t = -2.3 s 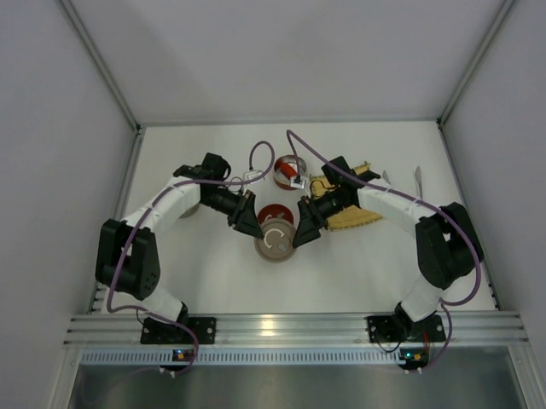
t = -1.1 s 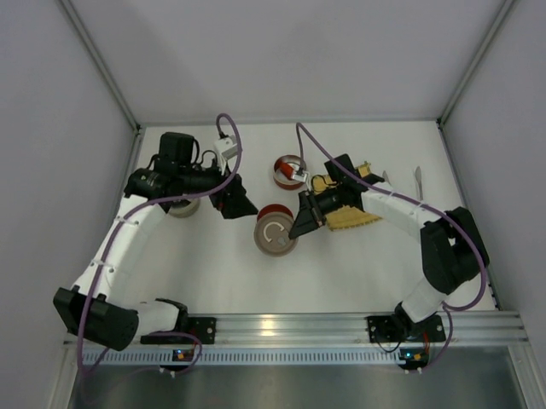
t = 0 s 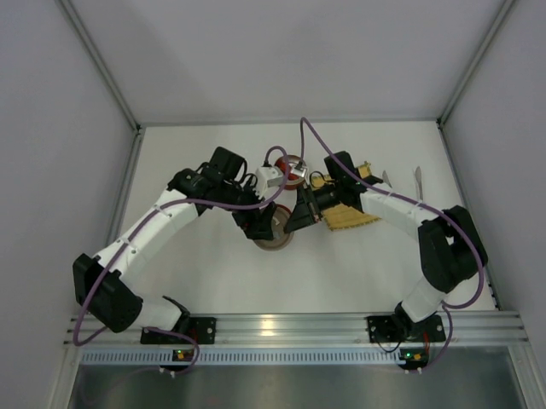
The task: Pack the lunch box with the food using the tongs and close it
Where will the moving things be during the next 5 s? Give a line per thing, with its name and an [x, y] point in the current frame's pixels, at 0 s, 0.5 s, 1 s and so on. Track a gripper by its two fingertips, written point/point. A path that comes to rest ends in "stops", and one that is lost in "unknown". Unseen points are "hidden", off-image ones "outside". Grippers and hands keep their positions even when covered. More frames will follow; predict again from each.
beige round lid: [273, 228] [276, 239] [277, 238] [275, 231] [273, 229] [274, 229] [283, 233] [284, 228] [285, 201] [285, 196] [285, 201]
robot's left gripper: [262, 219]/[273, 238] [267, 230]/[272, 240] [275, 233]/[279, 245] [265, 218]/[276, 231] [263, 218]/[275, 230] [264, 222]/[274, 232] [273, 230]/[278, 234] [274, 213]/[280, 218] [249, 215]/[257, 216] [267, 211]/[269, 216] [270, 210]/[271, 210]
robot's right gripper: [284, 230]/[285, 230] [286, 235]/[287, 235] [286, 233]/[287, 232] [284, 226]/[285, 227] [280, 222]/[281, 223] [279, 220]/[280, 222] [279, 219]/[280, 220] [280, 216]/[281, 217] [287, 184]/[286, 185] [287, 180]/[286, 181] [287, 185]/[286, 186]

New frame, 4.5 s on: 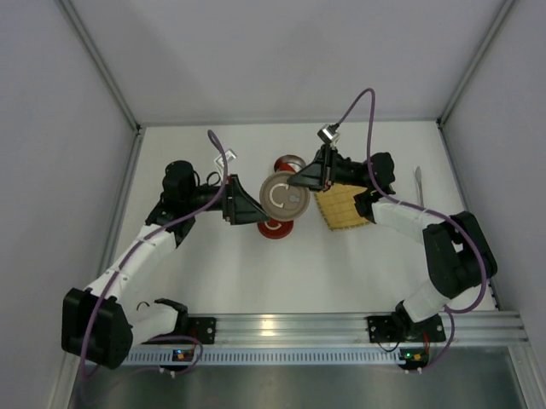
beige round lid: [285, 196] [285, 201] [284, 204] [281, 209] [278, 213] [279, 215] [278, 213] [277, 215] [279, 214] [281, 212] [281, 209]
robot's left gripper: [267, 211]/[269, 216] [270, 210]/[271, 211] [269, 207]/[270, 208] [268, 212]/[269, 213] [257, 208]/[262, 209] [259, 204]/[265, 211] [262, 211]/[276, 222] [268, 208]/[283, 220] [271, 207]/[279, 208] [290, 206]/[291, 204] [270, 190]/[277, 197]
robot's right gripper: [287, 180]/[286, 181] [288, 185]/[286, 187] [288, 204]/[287, 205] [287, 213]/[288, 213] [284, 216]/[284, 216] [285, 217]/[286, 218] [283, 216]/[284, 217] [281, 216]/[282, 217] [283, 217]/[283, 218] [282, 217]/[282, 218] [284, 213]/[285, 214]

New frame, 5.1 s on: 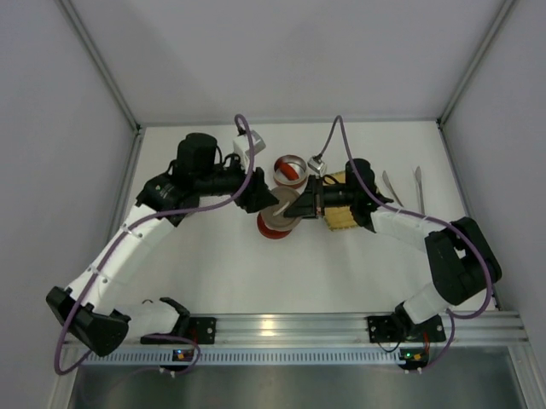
beige round lid: [281, 209] [279, 211] [277, 214] [276, 216] [277, 216] [258, 202] [211, 182] [179, 187] [175, 195] stops
robot's left gripper: [268, 187]/[278, 200] [268, 205]/[277, 221] [273, 212]/[278, 221] [275, 215]/[276, 217] [276, 216]/[277, 217] [260, 203]/[261, 204] [204, 181]/[206, 181] [165, 190]/[166, 190] [172, 193]/[173, 192] stops
robot's right gripper: [284, 213]/[285, 215] [282, 214]/[283, 216] [279, 218]/[279, 219] [278, 219]/[279, 221] [278, 219]/[279, 221] [283, 209]/[287, 214] [320, 177]/[334, 176] [337, 183]/[355, 182] stops

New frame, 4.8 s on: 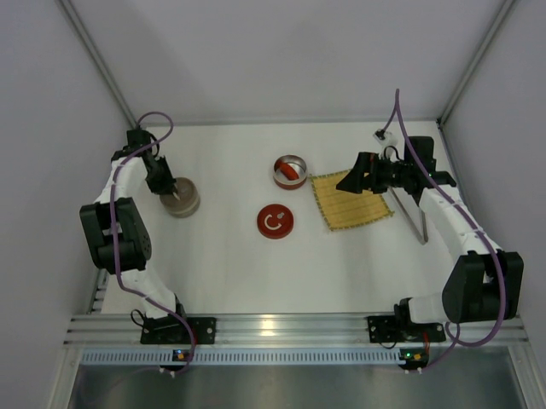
robot's left gripper: [175, 192]/[176, 192] [175, 192]/[176, 192] [177, 192]/[178, 192] [181, 192]/[183, 192] [184, 196]/[186, 197] [182, 195]/[196, 200] [190, 186]/[192, 187] [190, 189]/[190, 189] [183, 196]/[183, 196] [181, 195]/[182, 195] [231, 186]/[240, 191]

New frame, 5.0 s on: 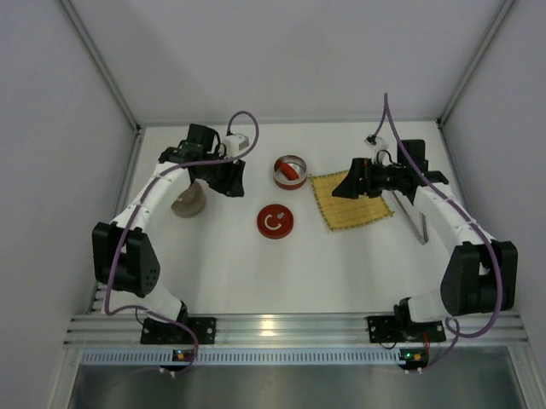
red round lid: [275, 221] [275, 221] [275, 222] [275, 226] [276, 229] [275, 230] [275, 232] [278, 220] [283, 203] [285, 192] [282, 193]
robot's left gripper: [234, 190]/[243, 194] [249, 217]/[256, 219] [255, 218]/[262, 219] [258, 220]/[260, 220] [259, 222]/[261, 222] [261, 220]/[262, 220] [261, 220]/[262, 221] [253, 191]/[270, 194] [255, 176]/[266, 180] [268, 190]/[282, 194] [269, 187]/[285, 190]
robot's right gripper: [332, 193]/[348, 191] [313, 210]/[330, 206] [312, 208]/[330, 204] [299, 216]/[317, 213] [286, 220]/[302, 219] [283, 220]/[295, 219] [285, 230]/[288, 230] [289, 215]/[290, 215] [300, 193]/[302, 194] [296, 195]/[298, 197] [292, 196]/[293, 197]

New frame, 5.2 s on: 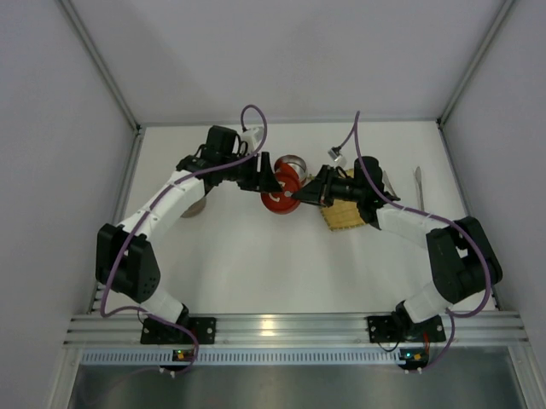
red round lid: [281, 193] [284, 193] [285, 191] [279, 196] [277, 193] [277, 192] [281, 196] [282, 192] [283, 187] [284, 183] [286, 178]
robot's left gripper: [271, 188]/[283, 190] [276, 189]/[280, 188] [286, 188]/[289, 187] [299, 200]/[303, 201] [268, 184]/[279, 189] [262, 187]/[277, 192] [272, 206]/[278, 206] [270, 195]/[273, 193] [267, 180]/[273, 179] [265, 182]/[272, 181] [247, 181]/[256, 175]
robot's right gripper: [292, 196]/[293, 197] [295, 196]/[296, 198] [296, 194]/[297, 195] [290, 199]/[292, 200] [289, 196]/[290, 197] [288, 193]/[289, 195] [289, 191]/[289, 192] [289, 186]/[290, 186] [287, 190]/[288, 191] [288, 183]/[289, 185] [297, 173]/[297, 175]

